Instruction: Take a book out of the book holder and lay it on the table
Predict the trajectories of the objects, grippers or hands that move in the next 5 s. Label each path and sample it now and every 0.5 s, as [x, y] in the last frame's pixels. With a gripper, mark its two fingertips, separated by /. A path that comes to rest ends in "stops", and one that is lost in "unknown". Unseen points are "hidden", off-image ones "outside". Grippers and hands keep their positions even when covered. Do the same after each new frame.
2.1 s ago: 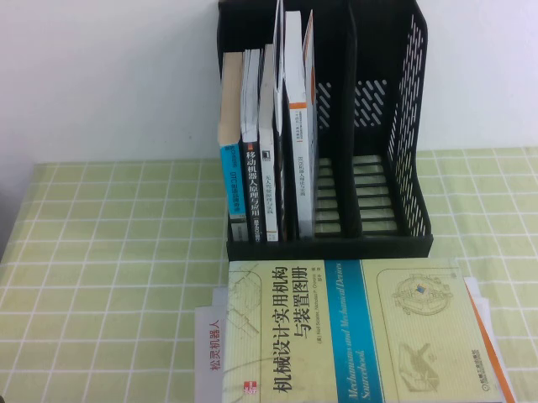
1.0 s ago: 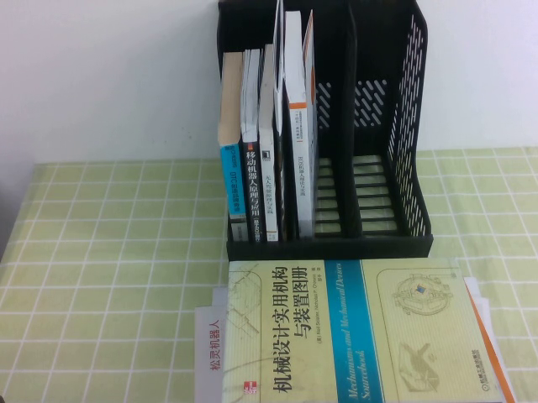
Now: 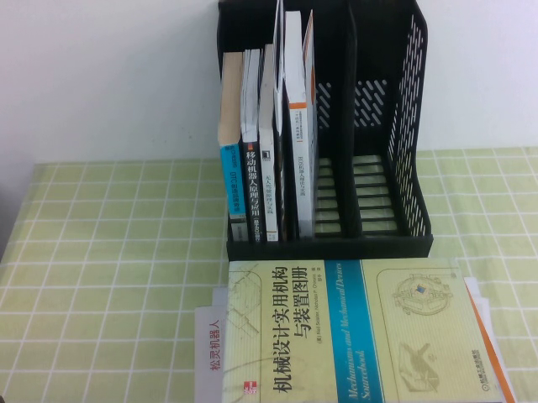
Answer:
robot's left gripper: outside outside outside outside outside outside outside outside [75, 34]/[75, 34] [274, 49]/[274, 49] [302, 73]/[302, 73]
robot's right gripper: outside outside outside outside outside outside outside outside outside [420, 147]/[420, 147] [356, 136]/[376, 123]

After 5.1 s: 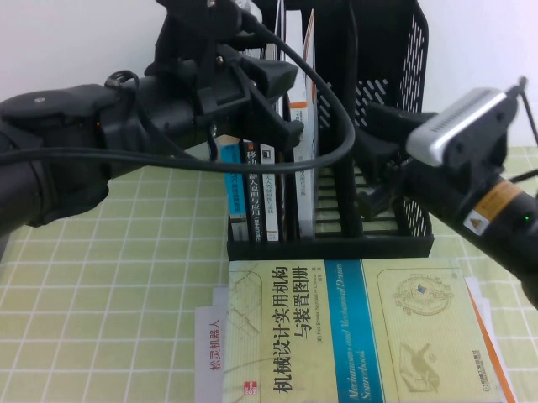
white and orange ROS book: [301, 124] [301, 124] [301, 124] [322, 124] [333, 122] [328, 120] [373, 79] [403, 64] [371, 155] [338, 246] [338, 249]
robot's left gripper: [293, 72]/[293, 72] [283, 71]/[283, 71] [312, 91]/[312, 91] [283, 96]/[283, 96] [282, 95]/[282, 95] [309, 100]/[309, 100] [322, 99]/[322, 99] outside outside outside outside
robot's right gripper: [341, 127]/[365, 112] [298, 139]/[322, 122] [291, 151]/[316, 135] [316, 143]/[342, 132] [321, 141]/[334, 135] [329, 132]/[342, 126] [347, 71]/[363, 64] outside outside [319, 187]/[322, 160] [309, 220]/[307, 201]

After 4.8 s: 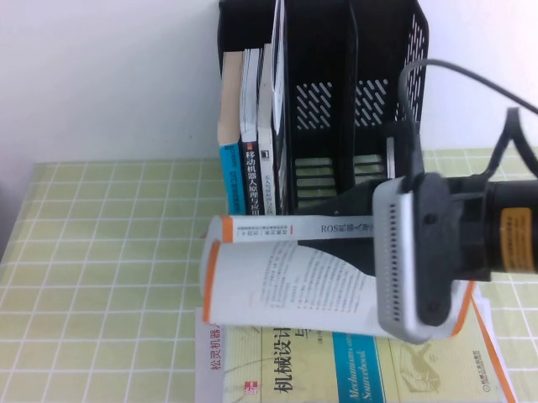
white and orange ROS book: [336, 274] [340, 212] [349, 241] [355, 265] [356, 313] [356, 351] stops
robot's left gripper: outside outside outside outside outside outside outside outside [186, 226]/[186, 226] [175, 295]/[175, 295] [174, 292]/[174, 292]
robot's right gripper: [299, 231]/[299, 210] [310, 182]/[308, 163] [306, 210]/[305, 191] [302, 261]/[300, 243] [298, 308]/[301, 267] [283, 325]/[286, 287] [452, 10]/[452, 9] outside outside outside outside

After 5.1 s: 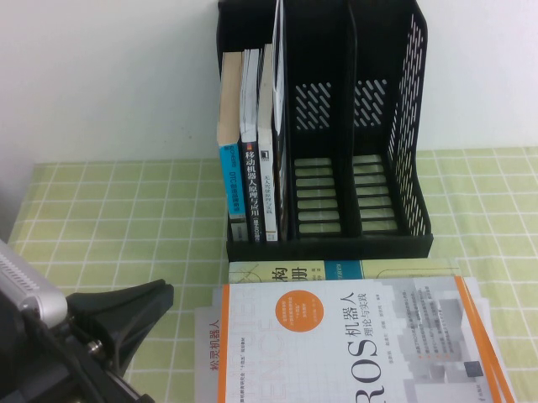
robot's left gripper: [174, 292]/[174, 292] [116, 276]/[117, 276] outside outside outside outside stops

